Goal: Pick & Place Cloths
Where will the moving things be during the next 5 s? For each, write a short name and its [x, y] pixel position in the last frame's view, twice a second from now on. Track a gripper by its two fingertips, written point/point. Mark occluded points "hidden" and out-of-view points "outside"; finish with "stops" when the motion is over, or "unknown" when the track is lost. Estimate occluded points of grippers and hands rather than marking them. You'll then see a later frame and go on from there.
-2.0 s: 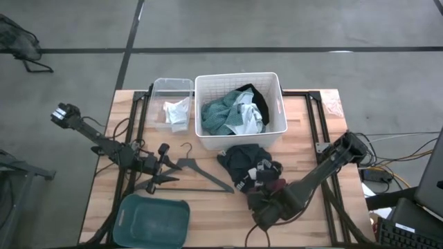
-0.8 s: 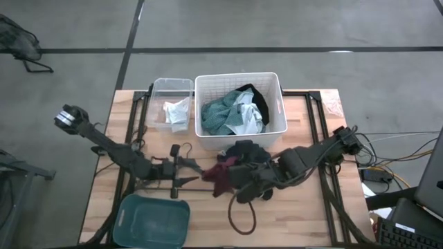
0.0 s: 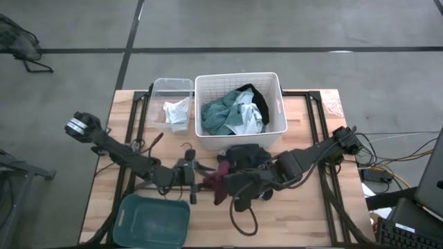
maroon cloth: [217, 182] [217, 189] [215, 187] [188, 185] [166, 197] [163, 210] [156, 216] [161, 216] [167, 217] stops
robot's left gripper: [216, 170]/[217, 180] [218, 182]/[218, 184] [211, 180]/[211, 180] [185, 170]/[185, 170] [154, 189]/[154, 190] [153, 213]/[153, 213] [144, 213]/[144, 213] [150, 215]/[149, 215] [165, 216]/[165, 216] [169, 222]/[169, 224] [163, 227]/[163, 230]
robot's right gripper: [218, 178]/[218, 178] [219, 177]/[219, 177] [223, 177]/[223, 176] [235, 175]/[235, 168] [240, 175]/[240, 167] [244, 170]/[244, 166] stops

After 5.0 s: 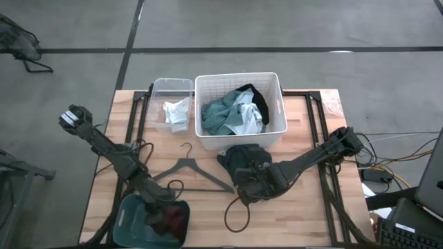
robot's left gripper: [163, 227]/[163, 230] [150, 220]/[153, 223] [149, 209]/[151, 213] [185, 171]/[186, 176] [198, 172]/[199, 179] [208, 192]/[207, 199] stops
robot's right gripper: [242, 169]/[242, 167] [241, 170]/[241, 166] [241, 170]/[241, 166] [253, 168]/[253, 167] [263, 185]/[263, 185] [272, 185]/[272, 185] [270, 186]/[270, 185] [267, 186]/[270, 177] [263, 186]/[270, 172] [264, 182]/[267, 175] [260, 182]/[260, 181]

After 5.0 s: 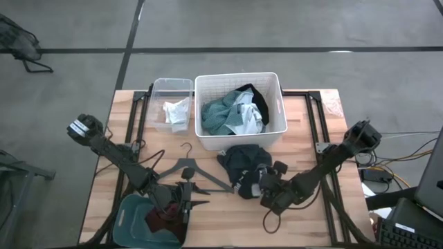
black underwear with lettered waistband: [252, 183] [245, 186] [239, 188] [232, 189] [223, 189] [223, 193] [212, 195] [184, 199] [152, 214] [156, 216] [157, 218]
robot's left gripper: [210, 195]/[209, 202] [210, 195]/[209, 202] [213, 188]/[213, 197] [216, 181]/[216, 198] [223, 182]/[224, 199] [225, 189]/[225, 196] [216, 194]/[216, 196] [176, 197]/[175, 199] [149, 215]/[148, 216] [156, 222]/[156, 225] [139, 229]/[141, 237]
robot's right gripper: [260, 182]/[260, 181] [249, 185]/[249, 184] [244, 187]/[244, 186] [236, 189]/[236, 188] [227, 182]/[228, 181] [226, 189]/[226, 186] [234, 197]/[234, 188] [241, 194]/[243, 181] [240, 193]/[243, 179] stops

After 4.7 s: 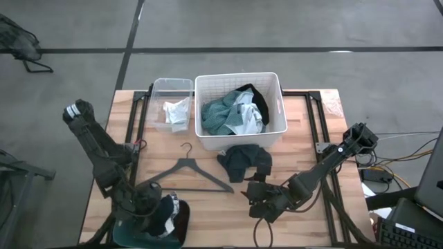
dark teal cloth: [243, 161] [243, 161] [243, 161] [242, 163] [242, 164] [237, 169] [231, 179] [226, 197] stops
robot's left gripper: [158, 220]/[157, 226] [134, 232]/[137, 238] [170, 198]/[169, 208] [181, 185]/[182, 195] [184, 190]/[185, 200] [191, 185]/[193, 196] [196, 178]/[198, 189] [213, 175]/[212, 187] [212, 202]/[205, 213] [221, 185]/[218, 197] [220, 194]/[216, 206]
robot's right gripper: [241, 191]/[243, 180] [241, 189]/[243, 180] [244, 179]/[247, 171] [247, 160]/[254, 154] [248, 161]/[249, 160] [232, 173]/[232, 173] [228, 185]/[228, 185] [224, 198]/[224, 198] [224, 194]/[224, 194] [220, 193]/[220, 193] [221, 200]/[221, 200]

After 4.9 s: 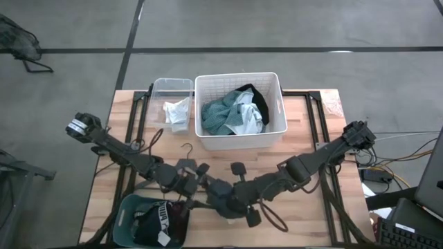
dark teal cloth: [225, 199] [221, 199] [218, 200] [214, 201] [177, 197] [151, 197] [164, 209] [164, 211] stops
robot's left gripper: [220, 195]/[215, 206] [223, 194]/[219, 206] [221, 200]/[221, 201] [211, 191]/[211, 192] [162, 174]/[161, 175] [150, 188]/[150, 189] [159, 219]/[159, 219] [160, 224]/[160, 225] [165, 219]/[165, 226] [167, 218]/[164, 231] [175, 205]/[170, 219]
robot's right gripper: [222, 201]/[222, 201] [220, 196]/[220, 196] [220, 196]/[220, 196] [225, 202]/[224, 198] [229, 197]/[228, 189] [230, 192]/[230, 184] stops

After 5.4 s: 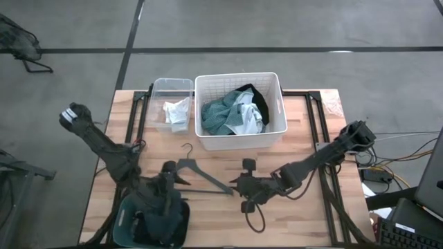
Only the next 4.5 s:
robot's left gripper: [190, 184]/[188, 199] [202, 188]/[202, 189] [192, 167]/[192, 168] [176, 160]/[175, 160] [168, 156]/[168, 157] [169, 150]/[169, 151] [171, 145]/[171, 146] stops
robot's right gripper: [229, 186]/[229, 183] [226, 179]/[226, 179] [240, 173]/[240, 173] [261, 162]/[261, 162] [278, 154]/[278, 154] [284, 153]/[284, 153] [281, 150]/[281, 150] [281, 141]/[281, 141] stops

